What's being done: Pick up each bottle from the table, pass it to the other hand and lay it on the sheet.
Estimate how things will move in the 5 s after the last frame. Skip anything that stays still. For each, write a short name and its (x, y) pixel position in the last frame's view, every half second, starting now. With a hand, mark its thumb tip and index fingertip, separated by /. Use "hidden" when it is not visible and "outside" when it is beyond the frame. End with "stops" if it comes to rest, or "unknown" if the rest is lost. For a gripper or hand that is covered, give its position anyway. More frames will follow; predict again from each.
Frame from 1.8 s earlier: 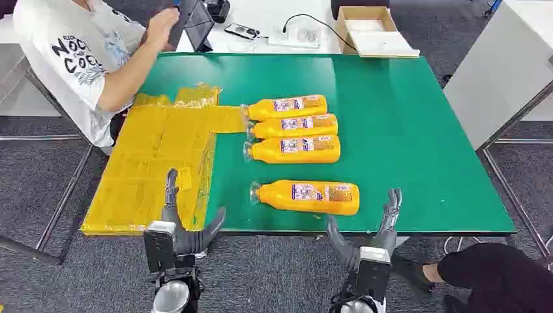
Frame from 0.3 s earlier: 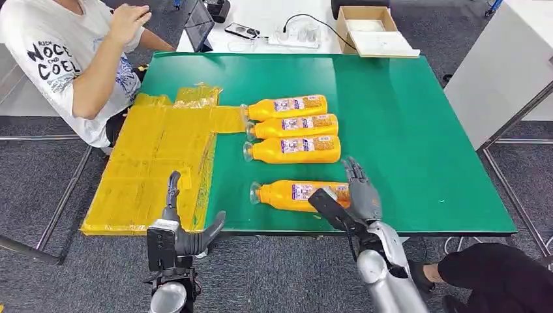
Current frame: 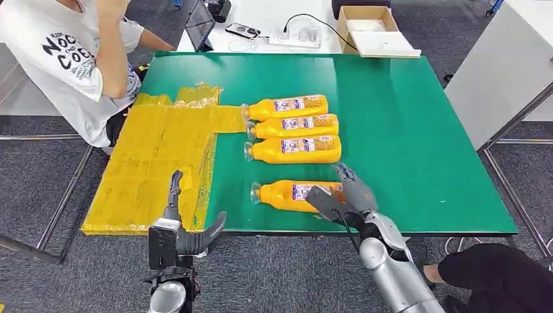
orange detergent bottle: (308, 197) (306, 195) (303, 180) (302, 183) (330, 144) (332, 127) (281, 156) (239, 180) (230, 188) (221, 195) (209, 193)
left robot hand: (224, 213)/(179, 171) (223, 210)/(178, 170) (225, 209)/(181, 172) (225, 210)/(180, 173) (229, 209)/(185, 171) (236, 207)/(192, 170) (245, 204)/(200, 172) (253, 202)/(209, 173) (250, 204)/(216, 175) (248, 207)/(224, 177) (239, 202)/(220, 174)
right robot hand: (315, 203)/(337, 165) (315, 206)/(331, 167) (314, 195)/(327, 169) (314, 198)/(324, 172) (332, 177)/(361, 147) (331, 171)/(369, 137) (293, 197)/(320, 158) (262, 219)/(278, 176) (253, 225)/(267, 181) (245, 230)/(256, 186) (241, 232)/(253, 185)
person's right hand: (121, 0)/(130, 0) outside outside (141, 64)/(149, 66) outside outside outside outside outside outside outside

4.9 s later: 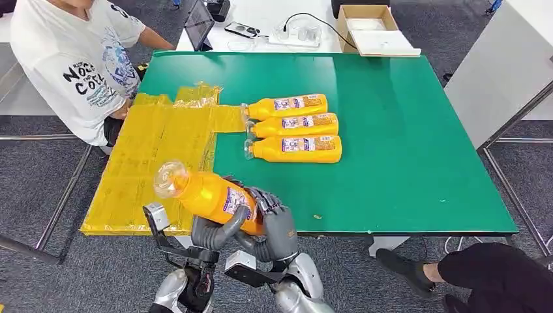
orange detergent bottle: (216, 199) (181, 172) (160, 150) (162, 160) (150, 178) (160, 182) (170, 180) (172, 180) (166, 157) (165, 118) (174, 93)
orange detergent bottle: (295, 150) (295, 150) (296, 150) (305, 171) (314, 197) (314, 197) (314, 197) (314, 197) (326, 197) (338, 198) (340, 199)
left robot hand: (246, 208)/(228, 178) (212, 178)/(185, 160) (180, 158)/(159, 138) (165, 178)/(166, 139) (157, 191)/(156, 160) (167, 195)/(167, 164) (180, 191)/(175, 157) (182, 178)/(164, 148) (169, 164)/(125, 136) (162, 160)/(103, 128) (174, 162)/(122, 126)
right robot hand: (239, 233)/(250, 188) (248, 228)/(267, 172) (270, 220)/(293, 156) (301, 209)/(319, 144) (304, 203)/(321, 141) (299, 203)/(310, 143) (300, 200)/(311, 145) (282, 198)/(299, 148) (297, 206)/(315, 165) (327, 213)/(344, 178) (335, 211)/(350, 174)
person's right hand: outside outside (245, 122)/(253, 132) (266, 166)/(265, 177) (273, 176)/(264, 190) (248, 108)/(248, 123) (165, 84)/(171, 90) (135, 126)/(132, 137) (130, 132)/(126, 146) (135, 101)/(135, 113) (140, 73)/(141, 80)
second person's right hand: outside outside (492, 276)/(467, 265) (464, 272)/(444, 264) (460, 275)/(439, 269) (478, 276)/(451, 266) (495, 270)/(465, 258) (526, 272)/(499, 264) (545, 278)/(520, 271) stops

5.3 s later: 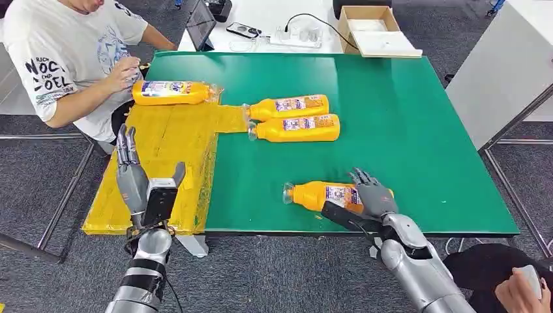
orange detergent bottle: (340, 199) (343, 195) (343, 187) (342, 175) (341, 163) (357, 169) (375, 173) (373, 174) (281, 185) (254, 194) (237, 199)
orange detergent bottle: (296, 128) (296, 128) (296, 128) (296, 128) (296, 128) (296, 128) (296, 128) (298, 136) (311, 174) (318, 193) (319, 195)
left robot hand: (181, 163)/(132, 128) (190, 165)/(142, 129) (196, 167)/(150, 131) (200, 169)/(153, 135) (204, 171)/(156, 138) (230, 194)/(198, 155) (251, 212)/(232, 169) (253, 215)/(234, 169) (259, 221)/(238, 171) (262, 224)/(235, 176) (260, 223)/(236, 176)
right robot hand: (339, 211)/(352, 174) (351, 208)/(366, 179) (356, 204)/(374, 178) (350, 199)/(372, 168) (344, 194)/(370, 159) (345, 195)/(386, 170) (348, 196)/(401, 180) (341, 199)/(391, 188) (282, 220)/(313, 187) (266, 230)/(287, 192) (257, 234)/(272, 192)
person's right hand: (135, 60)/(140, 63) (141, 52)/(148, 57) (145, 47)/(153, 53) (144, 46)/(152, 52) (143, 45)/(152, 52) (142, 39)/(151, 46) (166, 52)/(173, 59) (261, 128)/(261, 141) (262, 167)/(258, 181) (273, 184)/(261, 196) (220, 133)/(213, 139)

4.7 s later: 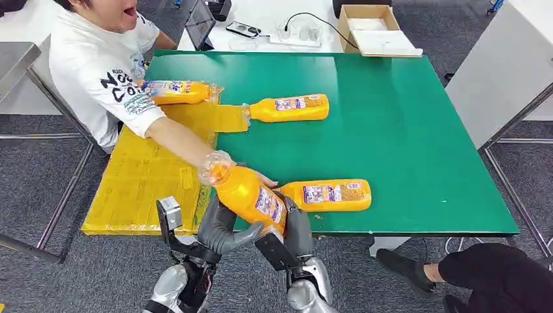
orange detergent bottle: (247, 196) (231, 202) (216, 206) (210, 202) (192, 178) (173, 155) (154, 165) (148, 179) (156, 180) stops
left robot hand: (262, 225)/(235, 176) (258, 222)/(236, 176) (253, 219)/(237, 178) (243, 212)/(231, 182) (226, 185)/(207, 162) (190, 169)/(175, 139) (161, 181)/(156, 146) (156, 191)/(154, 159) (173, 192)/(163, 155) (175, 179)/(148, 145) (159, 159)/(117, 134)
right robot hand: (263, 232)/(280, 192) (254, 236)/(267, 192) (245, 239)/(255, 193) (240, 242)/(249, 190) (238, 237)/(250, 186) (267, 220)/(285, 164) (302, 206)/(325, 144) (314, 203)/(337, 140) (309, 202)/(328, 143) (293, 201)/(313, 149) (272, 200)/(299, 156)
person's right hand: (277, 184)/(264, 197) (182, 99)/(180, 101) (113, 35)/(122, 30) (137, 46)/(147, 48) outside outside outside outside outside outside outside
second person's right hand: outside outside outside outside (524, 283)/(497, 278) (489, 277)/(466, 270) (457, 272)/(436, 265) (459, 274)/(433, 269) (476, 278)/(446, 274) (507, 282)/(477, 277) (545, 285)/(518, 280)

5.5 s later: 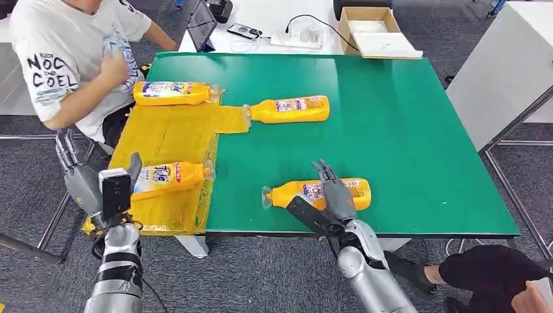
orange detergent bottle: (158, 181) (163, 168) (165, 138) (166, 112) stops
orange detergent bottle: (318, 193) (319, 193) (318, 189) (314, 185) (300, 180) (308, 166) (383, 112) (327, 144) (272, 167) (240, 188) (224, 200)
orange detergent bottle: (287, 108) (287, 108) (287, 108) (287, 108) (287, 108) (287, 108) (287, 108) (287, 108) (287, 108) (296, 167) (299, 193)
left robot hand: (136, 154)/(68, 131) (176, 164)/(119, 138) (192, 169)/(141, 137) (201, 171)/(153, 139) (205, 172)/(158, 139) (211, 174)/(167, 140) (232, 179)/(194, 146) (250, 187)/(222, 143) (263, 200)/(233, 158) (260, 207)/(236, 158) (255, 212)/(236, 164)
right robot hand: (296, 198)/(315, 163) (323, 199)/(339, 168) (330, 198)/(346, 166) (330, 197)/(345, 164) (319, 195)/(330, 168) (324, 188)/(340, 161) (372, 161)/(420, 132) (332, 188)/(367, 152) (291, 208)/(314, 167) (262, 228)/(278, 184) (247, 238)/(260, 196)
person's right hand: (109, 49)/(119, 52) (126, 128)/(124, 147) (124, 95)/(125, 110) (119, 42)/(127, 51) outside outside outside outside (252, 88)/(250, 100) (261, 153)/(255, 164) (261, 180)/(257, 192)
second person's right hand: (550, 289)/(529, 283) (548, 290)/(522, 281) (543, 291)/(515, 282) (538, 292)/(511, 284) (544, 294)/(515, 284) (550, 296)/(521, 286) outside outside outside outside outside

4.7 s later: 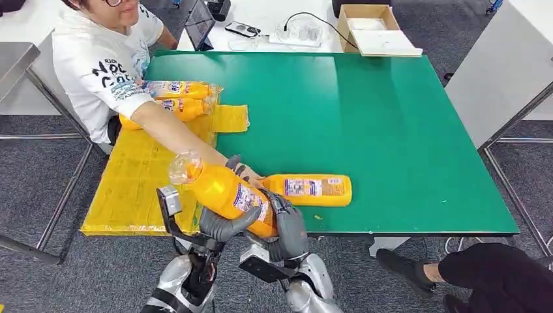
orange detergent bottle: (227, 196) (223, 200) (220, 196) (217, 189) (166, 149) (133, 164) (142, 181) (153, 178) (157, 177) (157, 183) (156, 184)
left robot hand: (258, 210)/(238, 158) (253, 210)/(236, 168) (249, 203)/(237, 176) (248, 197)/(233, 169) (171, 166)/(154, 131) (142, 177)/(131, 144) (152, 192)/(149, 161) (169, 187)/(161, 154) (181, 180)/(164, 149) (181, 169)/(174, 149) (177, 165)/(169, 145)
right robot hand: (251, 235)/(264, 190) (245, 238)/(259, 193) (242, 237)/(255, 184) (237, 233)/(255, 181) (282, 205)/(297, 149) (308, 194)/(325, 134) (313, 193)/(328, 133) (302, 187)/(316, 137) (292, 181)/(305, 145) (301, 174)/(318, 148) (306, 176)/(321, 158)
person's right hand: (264, 179)/(257, 189) (227, 151)/(226, 162) (127, 66)/(133, 73) outside outside outside outside outside (119, 51)/(128, 57) (96, 100)/(107, 110) (101, 147)/(96, 157)
person's left hand: outside outside outside outside outside outside outside outside outside (119, 22)/(124, 29) (102, 7)/(103, 6)
second person's right hand: outside outside outside (510, 278)/(483, 273) (469, 276)/(442, 267) (450, 277)/(428, 266) (457, 277)/(429, 270) (471, 277)/(439, 271) (490, 282)/(455, 274) (493, 274)/(459, 263) (501, 270)/(468, 257)

